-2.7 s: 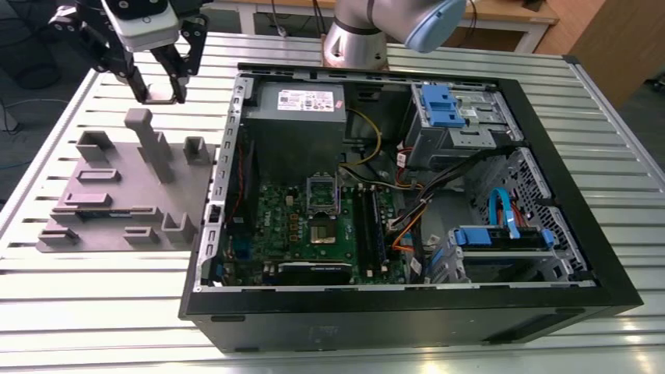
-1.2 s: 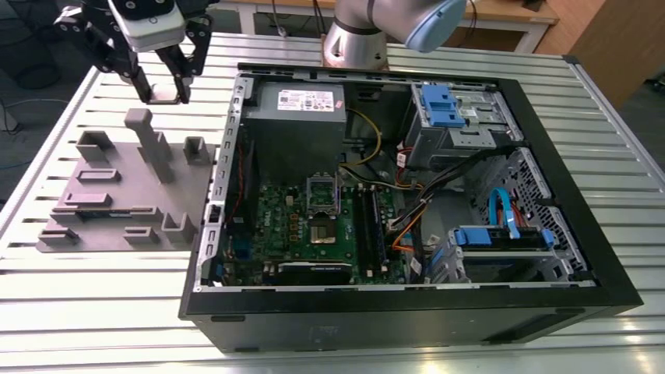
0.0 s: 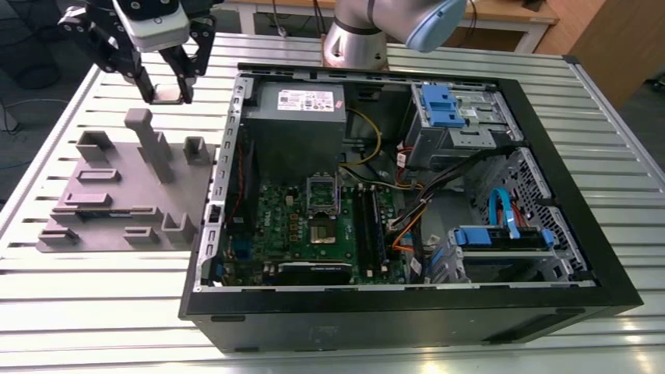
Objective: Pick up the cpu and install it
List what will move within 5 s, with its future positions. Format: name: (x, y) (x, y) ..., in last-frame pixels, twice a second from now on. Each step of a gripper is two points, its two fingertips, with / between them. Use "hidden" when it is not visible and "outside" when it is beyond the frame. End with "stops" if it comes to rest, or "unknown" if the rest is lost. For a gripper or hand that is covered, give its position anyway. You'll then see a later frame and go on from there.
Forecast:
square CPU chip: (166, 93) (168, 93) (171, 94) (176, 94) (180, 95) (182, 95) (183, 95) stops
gripper: (190, 104)/(157, 104) (191, 104)/(158, 104) (201, 104)/(168, 104) (202, 104)/(169, 104) (203, 104)/(170, 104) (204, 104)/(171, 104) (206, 104)/(173, 104) stops

